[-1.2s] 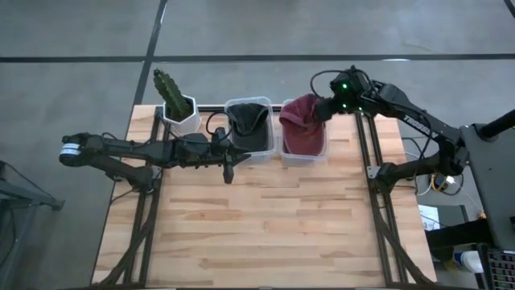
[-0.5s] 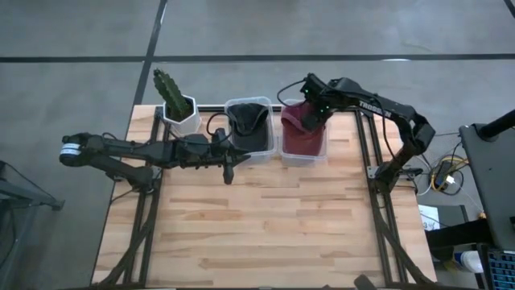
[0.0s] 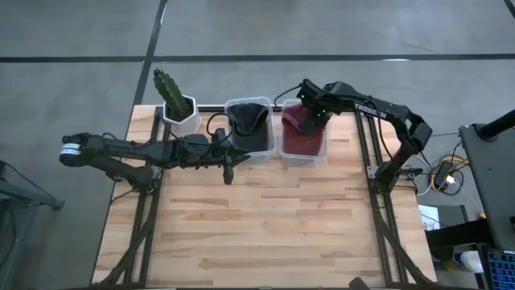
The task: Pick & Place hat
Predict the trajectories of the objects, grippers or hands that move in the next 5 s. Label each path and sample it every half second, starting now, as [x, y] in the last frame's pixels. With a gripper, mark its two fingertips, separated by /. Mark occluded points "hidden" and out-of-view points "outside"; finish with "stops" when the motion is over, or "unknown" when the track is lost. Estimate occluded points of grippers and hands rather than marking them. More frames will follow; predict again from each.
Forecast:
robot's left gripper: [249, 151]/[250, 155] [249, 151]/[250, 155] [249, 151]/[250, 155] [248, 151]/[250, 155] [223, 148]/[224, 151] [213, 153]/[213, 157] [207, 157]/[207, 161] [204, 161]/[204, 164] [206, 165]/[206, 169] stops
robot's right gripper: [316, 120]/[316, 120] [314, 124]/[314, 124] [318, 113]/[318, 113] [333, 116]/[333, 115] [332, 129]/[332, 129] [332, 138]/[332, 138] [323, 140]/[323, 140] [321, 147]/[321, 147] [319, 157]/[319, 157] [330, 157]/[330, 157] [328, 161]/[328, 161]

